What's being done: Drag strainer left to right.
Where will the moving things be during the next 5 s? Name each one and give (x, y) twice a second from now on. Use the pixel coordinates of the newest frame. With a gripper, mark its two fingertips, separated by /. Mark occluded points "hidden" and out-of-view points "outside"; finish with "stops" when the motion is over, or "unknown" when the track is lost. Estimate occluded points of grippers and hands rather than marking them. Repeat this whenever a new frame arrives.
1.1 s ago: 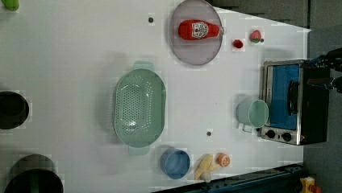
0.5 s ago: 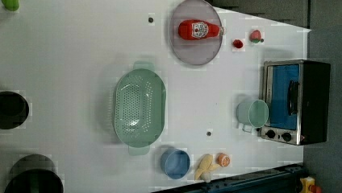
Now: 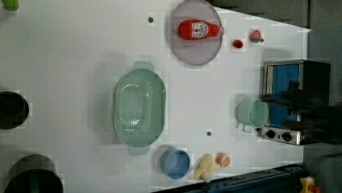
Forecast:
green oval strainer: (139, 108) (139, 108) (139, 108) (143, 109) (152, 110) (161, 107) (180, 105) (196, 104) (213, 103) (229, 104) (233, 105)
black robot gripper: (260, 99)/(280, 124) (167, 108)/(185, 134) (140, 102)/(150, 130) (135, 95)/(139, 120) (150, 101)/(153, 124) (162, 98)/(164, 123) (181, 93)/(180, 117) (198, 91)/(198, 114) (214, 89)/(215, 111) (228, 92)/(229, 113) (234, 89)/(237, 110)

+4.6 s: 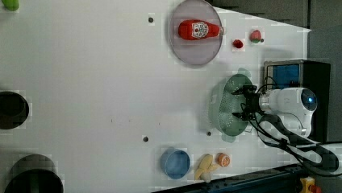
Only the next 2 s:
black robot gripper: (231, 93)/(232, 114) (236, 87)/(239, 109) (253, 90)/(261, 114) (294, 100)/(304, 126) (321, 108)/(331, 134)

